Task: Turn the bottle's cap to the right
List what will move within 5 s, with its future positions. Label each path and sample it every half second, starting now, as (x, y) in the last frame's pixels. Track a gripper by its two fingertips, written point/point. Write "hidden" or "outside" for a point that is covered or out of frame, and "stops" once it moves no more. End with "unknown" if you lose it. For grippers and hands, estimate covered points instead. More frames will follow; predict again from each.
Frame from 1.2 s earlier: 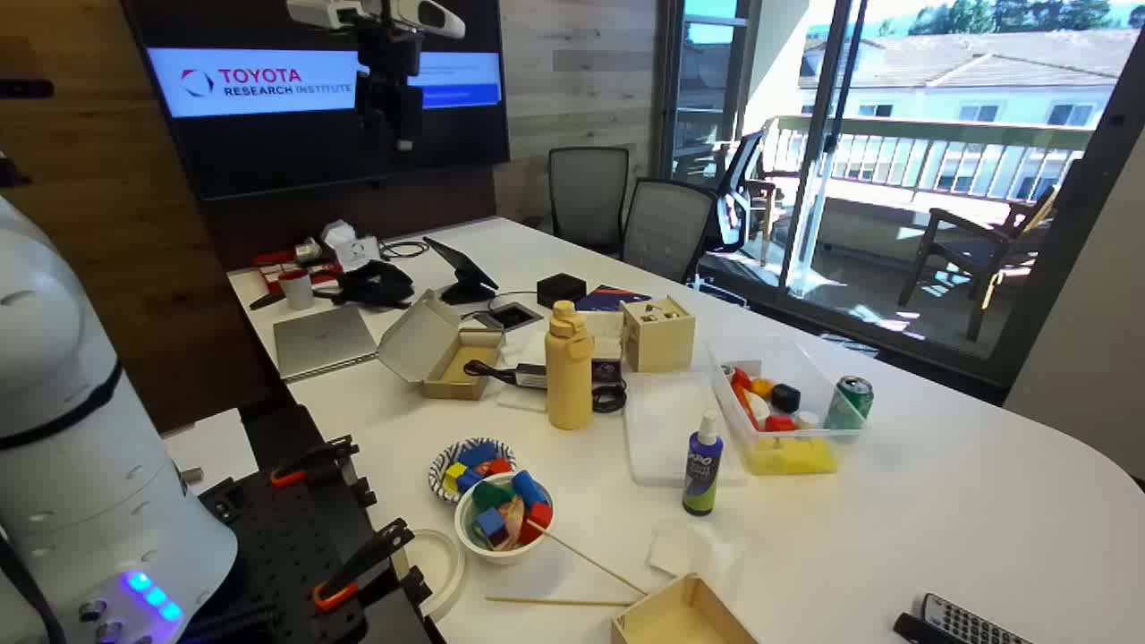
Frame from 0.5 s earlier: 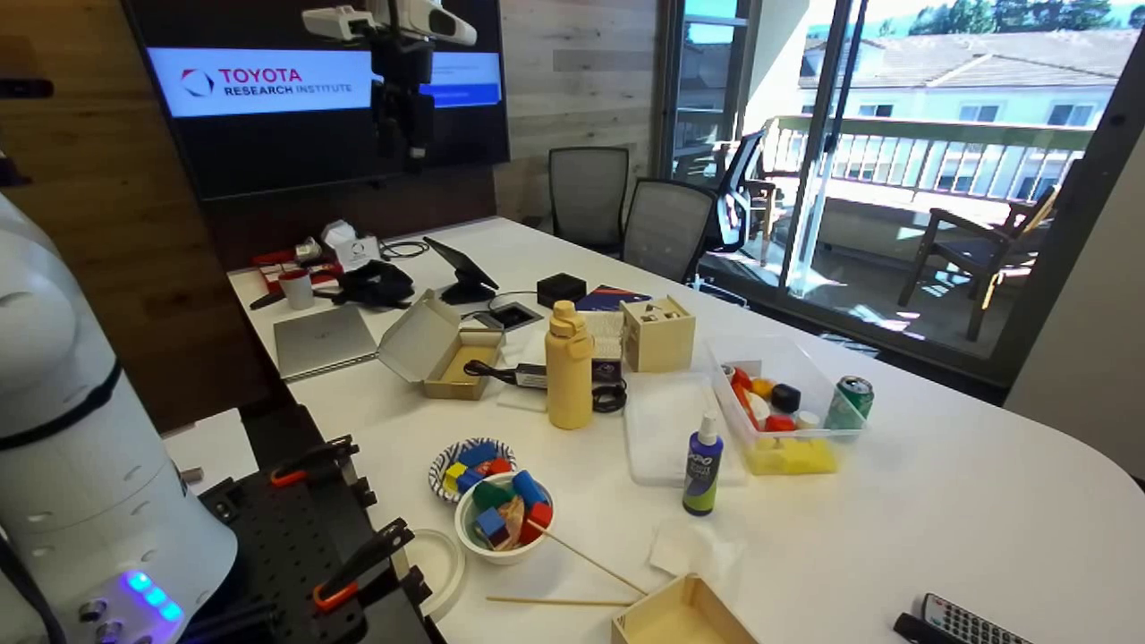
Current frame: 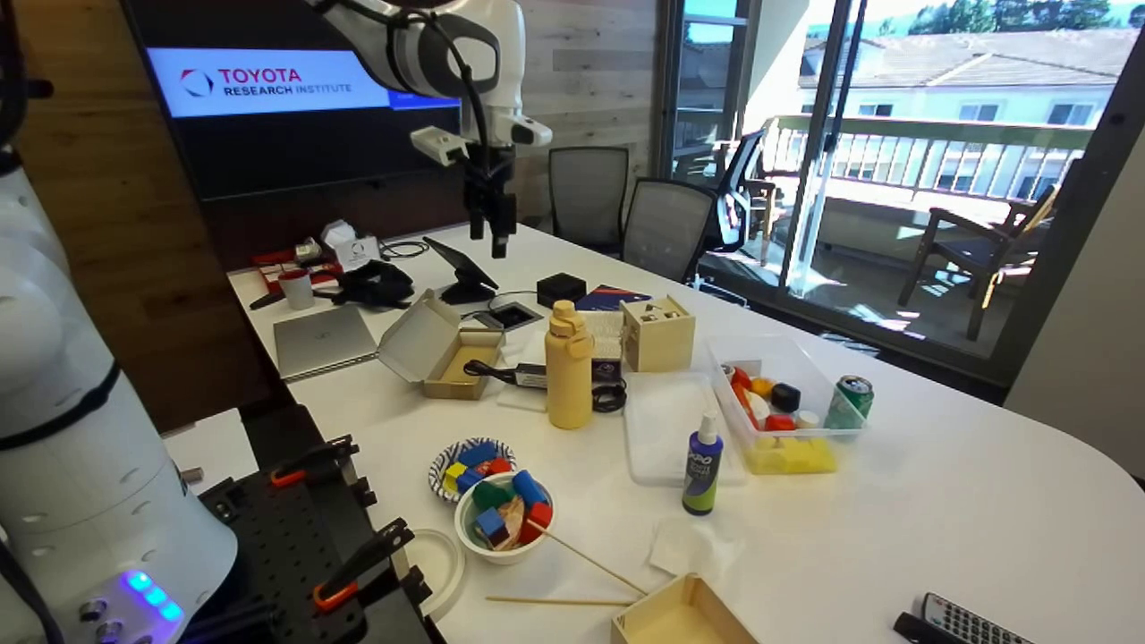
gripper: (499, 255)/(477, 237) (537, 292)/(520, 276) (559, 299)/(542, 283) (565, 303)/(548, 288) (568, 311)/(552, 296) (567, 313)/(559, 305) (565, 313)/(559, 305) (562, 314)/(559, 306) stops

